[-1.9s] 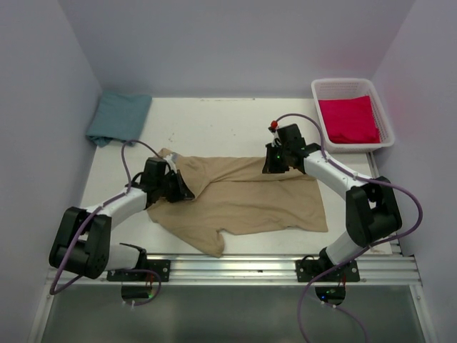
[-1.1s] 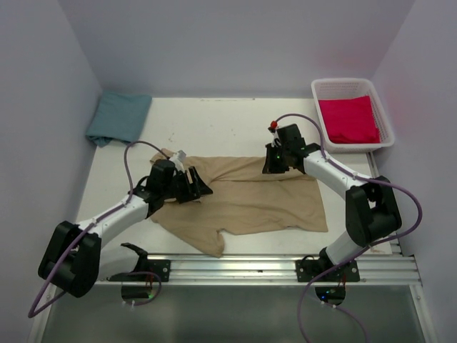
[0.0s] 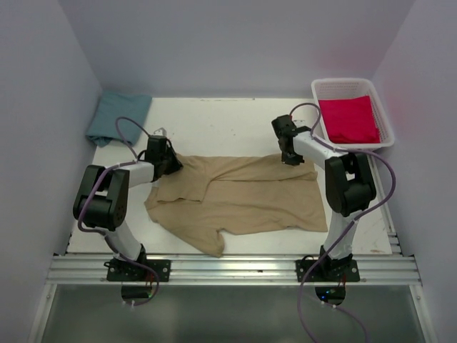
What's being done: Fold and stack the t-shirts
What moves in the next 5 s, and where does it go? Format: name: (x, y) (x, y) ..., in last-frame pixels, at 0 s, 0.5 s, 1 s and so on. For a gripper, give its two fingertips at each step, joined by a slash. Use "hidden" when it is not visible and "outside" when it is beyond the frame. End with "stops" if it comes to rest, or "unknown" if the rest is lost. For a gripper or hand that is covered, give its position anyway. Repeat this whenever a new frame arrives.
tan t-shirt: (235, 198) (232, 183) (230, 170) (228, 165) (226, 161) (225, 158) (225, 158) (225, 158) (224, 156) stops
robot's left gripper: (181, 165)/(181, 165) (181, 161)/(181, 161) (181, 139)/(181, 139) (176, 118)/(180, 115) (178, 168)/(187, 164) (169, 196)/(178, 190) (169, 200)/(179, 194) (172, 206)/(181, 199) (176, 205)/(185, 199) (182, 204)/(191, 199) (206, 197)/(215, 192)
robot's right gripper: (296, 164)/(296, 164) (299, 166)/(299, 166) (291, 140)/(291, 140) (280, 129)/(282, 129) (243, 151)/(259, 149) (222, 203)/(235, 198) (207, 203)/(215, 200) (204, 204)/(204, 204) (207, 182)/(207, 182) (218, 168)/(218, 168) (216, 167)/(216, 167)

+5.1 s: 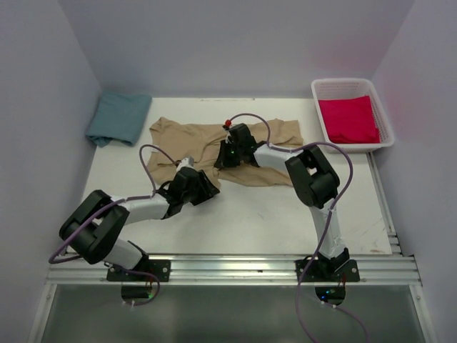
robot's left gripper: (209, 195)/(218, 191) (213, 192)/(213, 192) (208, 177)/(208, 177) (195, 188)/(195, 188) (186, 192)/(188, 191) (180, 201)/(194, 198) (175, 220)/(190, 219) (171, 232)/(185, 226) (173, 225)/(184, 216) (175, 223)/(185, 214) (176, 221)/(185, 213)
robot's right gripper: (216, 167)/(216, 167) (217, 168)/(217, 168) (220, 177)/(233, 175) (249, 172)/(268, 170) (272, 178)/(295, 177) (294, 184)/(315, 188) (300, 181)/(320, 187) (296, 180)/(316, 187) stops

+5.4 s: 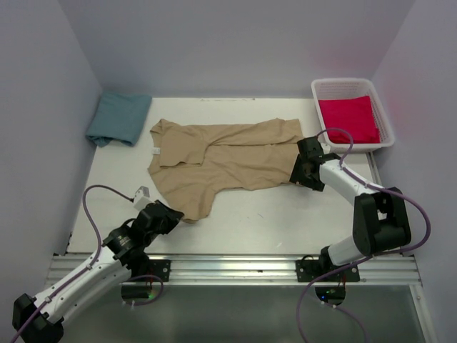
tan t-shirt: (221, 161) (222, 159) (223, 161) (224, 162) (224, 163) (225, 166) (225, 170) (224, 174) (224, 176) (223, 174) (223, 172)
robot's left gripper: (180, 215)/(182, 214) (179, 206)/(179, 206) (165, 186)/(165, 186) (162, 186)/(162, 186) (160, 186)/(160, 186) (155, 186)/(155, 186) (144, 185)/(144, 185) (146, 189)/(146, 189) (165, 174)/(165, 174) (154, 157)/(154, 157) (145, 159)/(145, 159)
robot's right gripper: (296, 183)/(313, 188) (303, 182)/(321, 189) (307, 182)/(324, 190) (303, 190)/(310, 193) (308, 190)/(315, 194) (312, 194)/(312, 194) (320, 189)/(320, 189) (322, 178)/(322, 178) (312, 166)/(312, 166) (309, 155)/(309, 155) (306, 156)/(306, 156)

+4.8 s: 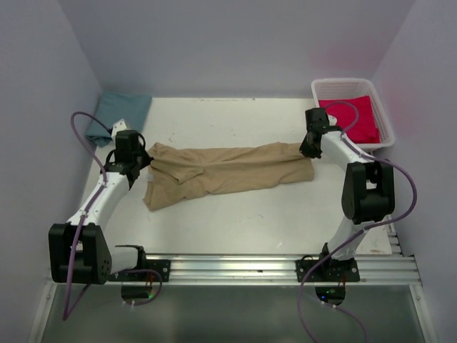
robot's left gripper: (146, 157)/(146, 157) (144, 161)/(144, 161) (133, 161)/(152, 147) (167, 164)/(167, 164) (180, 185)/(180, 185) (176, 187)/(176, 187) (152, 184)/(152, 184) (153, 178)/(153, 178) (171, 178)/(171, 178) (183, 176)/(183, 176) (179, 181)/(186, 173)
robot's right gripper: (307, 155)/(307, 155) (305, 154)/(305, 154) (297, 148)/(309, 153) (302, 135)/(302, 135) (295, 169)/(295, 169) (294, 167)/(294, 167) (298, 167)/(298, 167) (301, 168)/(301, 168) stops

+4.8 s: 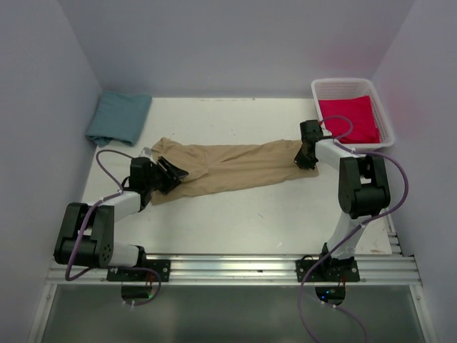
robot's left gripper: (180, 181)/(187, 173) (180, 181)/(186, 174) (183, 174)/(185, 172) (186, 164)/(186, 164) (193, 148)/(193, 148) (201, 149)/(203, 147) (188, 142)/(196, 137) (191, 165)/(191, 165) (194, 157)/(194, 157) (201, 149)/(201, 149) (200, 150)/(200, 150)

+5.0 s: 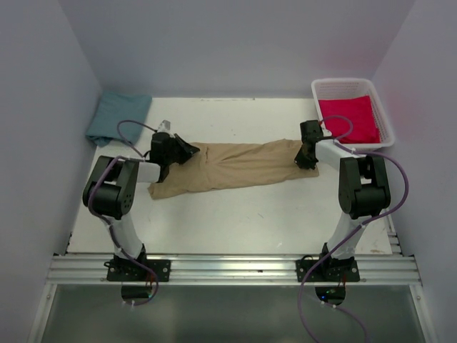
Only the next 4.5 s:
tan t-shirt: (226, 166) (226, 165) (226, 163) (225, 162) (219, 170) (221, 181) (222, 186) stops
robot's left gripper: (199, 149)/(199, 149) (186, 157)/(186, 157) (183, 158)/(183, 158) (190, 137)/(190, 137) (204, 129)/(204, 129) (218, 123)/(218, 123) (221, 116)/(221, 115) (192, 93)/(197, 91) (202, 185)/(210, 184) (190, 234)/(201, 232)
robot's right gripper: (302, 167)/(302, 167) (302, 167)/(302, 167) (301, 170)/(301, 170) (279, 191)/(279, 191) (237, 231)/(237, 231) (213, 256)/(213, 256) (211, 255)/(211, 255) (205, 206)/(227, 195) (251, 213)/(272, 212) (245, 234)/(265, 235)

